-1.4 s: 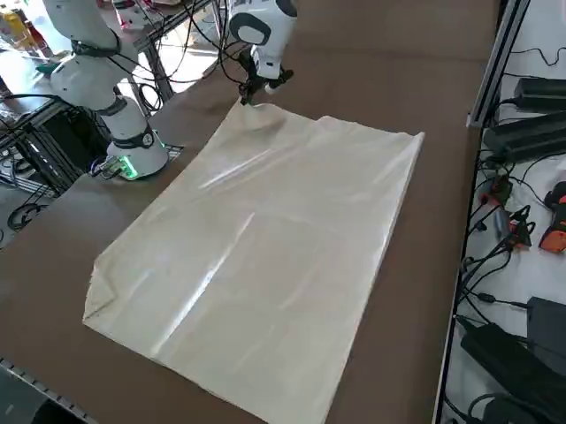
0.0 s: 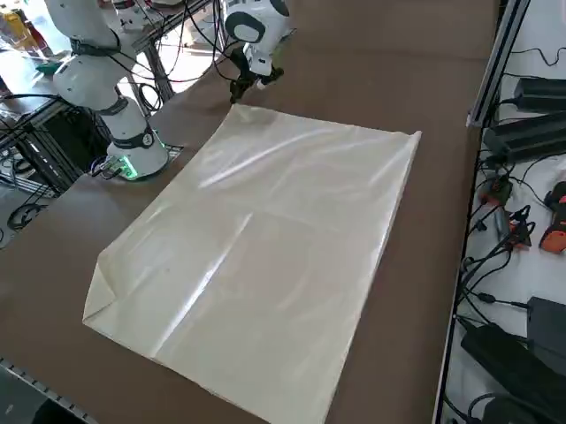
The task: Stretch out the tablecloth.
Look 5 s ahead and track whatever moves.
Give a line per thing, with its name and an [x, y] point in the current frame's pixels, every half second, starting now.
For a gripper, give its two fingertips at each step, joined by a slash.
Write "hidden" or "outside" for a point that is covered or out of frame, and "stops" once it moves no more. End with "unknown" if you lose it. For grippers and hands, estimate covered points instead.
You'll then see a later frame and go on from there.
gripper: [233, 101]/[237, 99] [232, 101]/[246, 92] [261, 86]/[277, 74] [285, 96]/[302, 81] [270, 140]/[290, 123] [224, 197]/[246, 176] [172, 247]/[194, 224] [141, 267]/[152, 254] [125, 270]/[132, 262] [118, 271]/[124, 264] [98, 278]/[103, 272]

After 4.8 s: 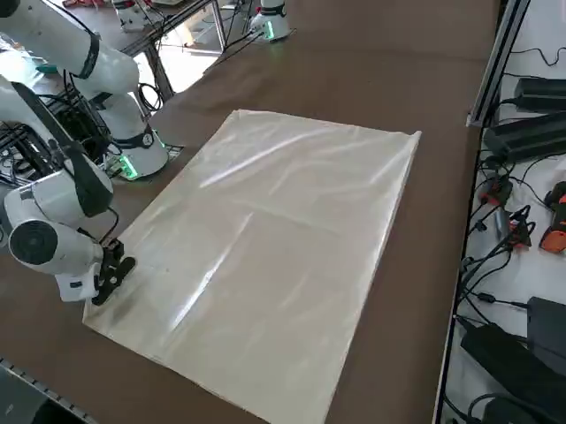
gripper: [111, 273]/[116, 267] [81, 283]/[86, 277] [53, 276]/[59, 270] [75, 265]/[81, 256] [136, 231]/[155, 202] [192, 167]/[216, 136] [213, 136]/[237, 108] [213, 138]/[236, 109] [222, 133]/[244, 105] [246, 125]/[266, 100] [262, 105]/[283, 83]

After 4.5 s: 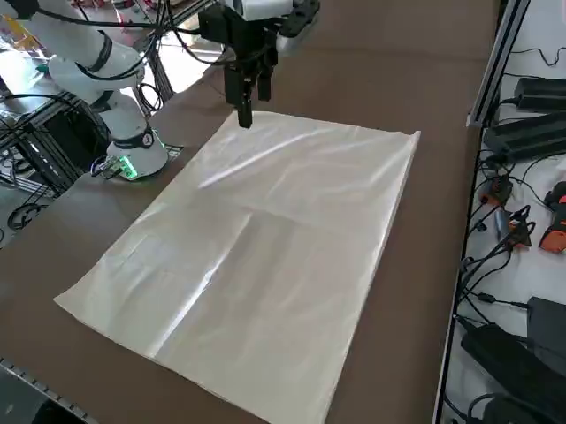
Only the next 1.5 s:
gripper: [246, 125]/[266, 100] [262, 105]/[283, 83] [265, 84]/[289, 62] [255, 48]/[280, 29]

